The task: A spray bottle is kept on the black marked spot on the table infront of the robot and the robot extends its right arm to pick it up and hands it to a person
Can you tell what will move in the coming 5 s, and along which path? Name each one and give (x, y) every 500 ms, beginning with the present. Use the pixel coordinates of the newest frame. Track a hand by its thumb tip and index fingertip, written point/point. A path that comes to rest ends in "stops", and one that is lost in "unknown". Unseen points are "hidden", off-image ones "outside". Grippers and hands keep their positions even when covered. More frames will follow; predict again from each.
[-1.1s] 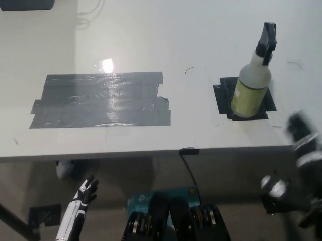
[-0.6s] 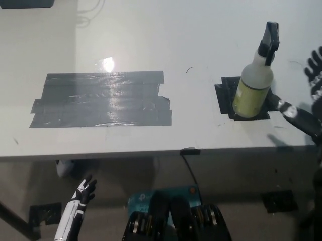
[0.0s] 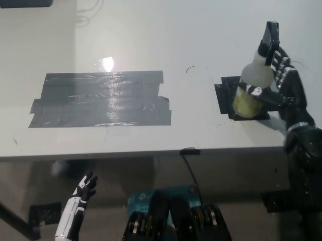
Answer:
spray bottle with green label: (255, 80) (255, 80) (273, 69) (272, 33) (216, 53) (176, 37) (160, 38) hidden hidden hidden hidden
left robot hand: (89, 186)/(92, 172) (89, 186)/(93, 171) (89, 185)/(92, 170) (89, 183)/(92, 168) (91, 182)/(94, 167) (94, 183)/(95, 164) (96, 181)/(95, 164) (104, 179)/(98, 160) (101, 178)/(99, 161) (99, 182)/(99, 166) (98, 184)/(99, 169)
right robot hand: (238, 84)/(278, 47) (232, 102)/(262, 72) (249, 92)/(270, 65) (240, 52)/(269, 34) (188, 75)/(212, 56) (149, 57)/(174, 42) (137, 58)/(158, 44) (163, 69)/(180, 33) (208, 134)/(245, 85) (227, 190)/(254, 141) (227, 208)/(251, 164)

